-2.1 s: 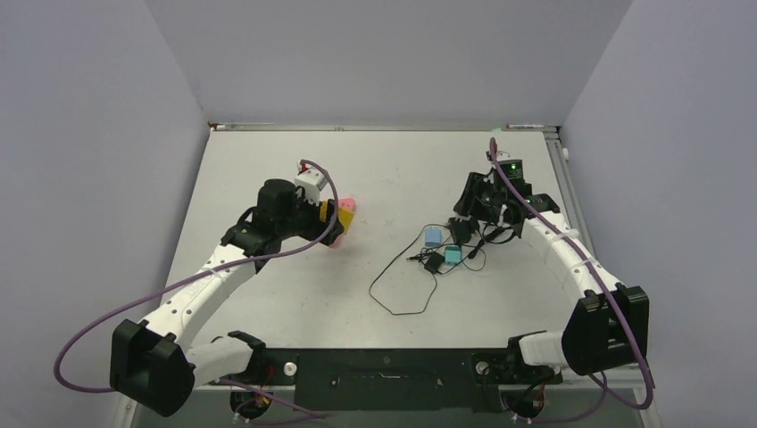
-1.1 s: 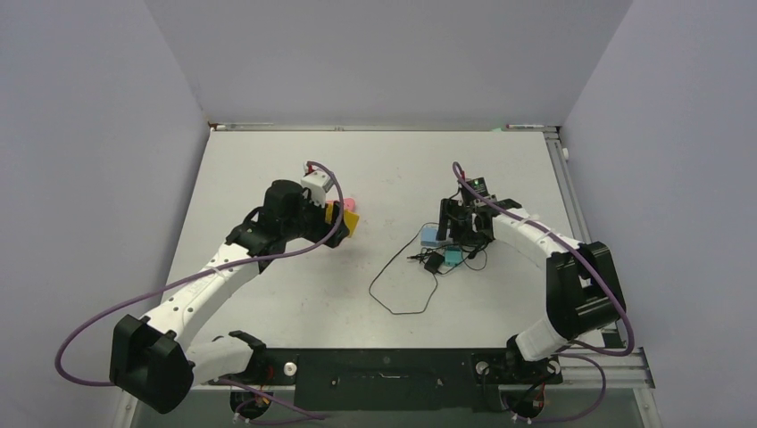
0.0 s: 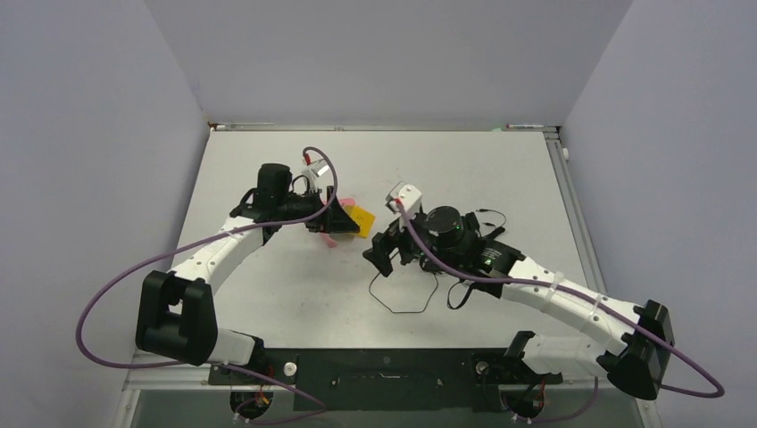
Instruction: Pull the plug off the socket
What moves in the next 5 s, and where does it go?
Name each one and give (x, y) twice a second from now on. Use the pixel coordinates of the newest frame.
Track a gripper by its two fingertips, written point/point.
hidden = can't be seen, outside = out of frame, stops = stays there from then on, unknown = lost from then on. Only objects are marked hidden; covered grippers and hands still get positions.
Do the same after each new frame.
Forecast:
yellow cube socket: (360, 221) (365, 226) (364, 227) (365, 227) (407, 217) (398, 210) (383, 217) stops
white plug adapter: (342, 234) (347, 239) (350, 242) (351, 241) (390, 227) (377, 220) (362, 232) (363, 234) (364, 226) (362, 227) (360, 231)
robot's left gripper: (348, 227)/(359, 228) (356, 233)/(364, 235) (366, 241)/(371, 244) (367, 237)/(371, 238) (351, 215)/(359, 222) (359, 216)/(368, 232) (365, 219)/(372, 234) (366, 223)/(373, 238) (365, 225)/(372, 239) (365, 223)/(370, 241) (368, 226)/(368, 245)
robot's right gripper: (364, 253)/(387, 226) (357, 257)/(382, 227) (356, 255)/(376, 227) (361, 244)/(376, 224) (396, 228)/(415, 217) (386, 219)/(400, 211) (370, 230)/(382, 218) (372, 230)/(383, 219) stops

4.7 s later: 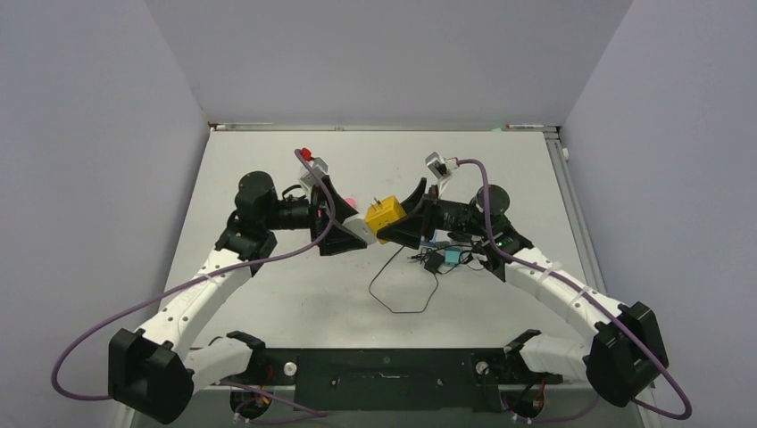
robot's left gripper: (366, 222)/(367, 244) (368, 230)/(369, 243) (369, 237)/(369, 239) (369, 235)/(369, 237) (369, 234)/(369, 236) (367, 234)/(368, 236) (367, 234)/(367, 236) (371, 241)/(371, 244) (369, 232)/(369, 234) stops

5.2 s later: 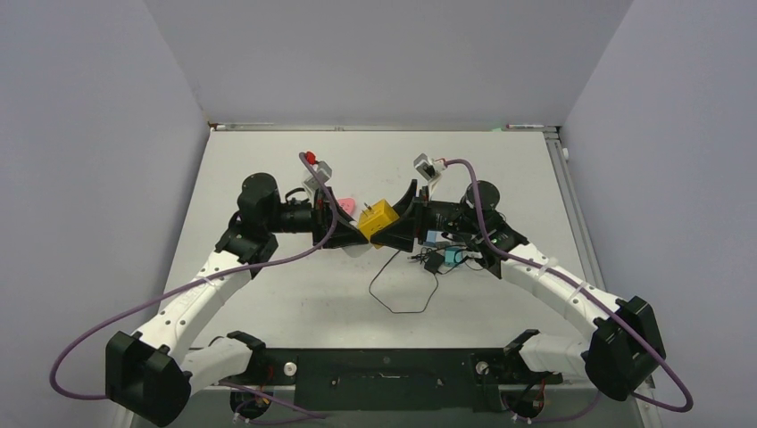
yellow cube socket: (378, 221) (380, 220) (380, 222) (380, 221) (378, 220) (382, 222) (382, 222) (379, 218) (383, 219) (393, 210) (415, 200)
white plug adapter: (354, 239) (355, 238) (357, 242) (358, 241) (355, 239) (359, 241) (359, 242) (354, 237) (358, 239) (360, 243) (375, 250)
robot's right gripper: (370, 239)/(371, 226) (372, 234)/(375, 221) (375, 239)/(374, 227) (371, 238)/(374, 225) (368, 236)/(373, 223) (376, 238)/(378, 225) (377, 237)/(378, 225) (369, 233)/(377, 219) (374, 234)/(379, 220) (384, 230)/(387, 217) (402, 202)/(417, 195)

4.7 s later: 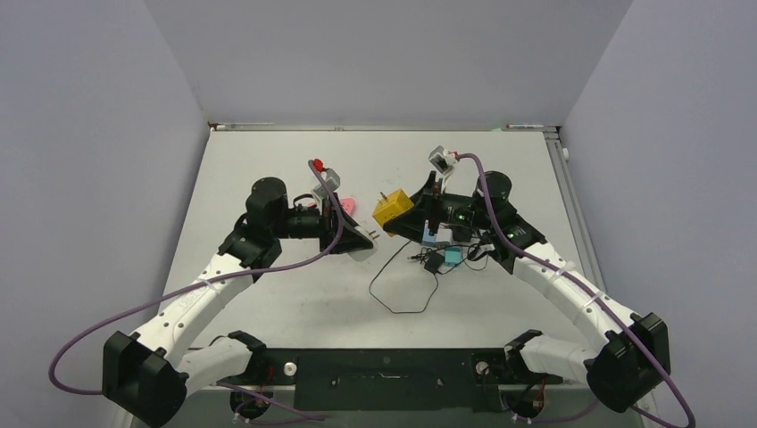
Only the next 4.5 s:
yellow cube socket: (394, 210) (435, 191) (454, 188) (455, 190) (446, 194) (419, 213) (387, 237) (361, 251) (361, 246) (360, 245)
white plug adapter: (361, 244) (388, 256) (419, 262) (414, 285) (409, 293) stops
robot's left gripper: (373, 241)/(373, 243) (394, 245)/(396, 246) (432, 256)/(434, 257) (427, 247)/(441, 253) (398, 216)/(420, 226) (289, 190)/(320, 188) (263, 191)/(298, 189) (259, 192)/(293, 190) (256, 193)/(291, 191) (229, 192)/(266, 183)
robot's right gripper: (384, 225)/(390, 212) (426, 193)/(446, 190) (446, 194)/(468, 193) (444, 196)/(466, 195) (437, 202)/(458, 199) (375, 247)/(394, 236) (358, 262)/(375, 251) (350, 255)/(368, 245) (346, 245)/(372, 231) (441, 190)/(472, 191)

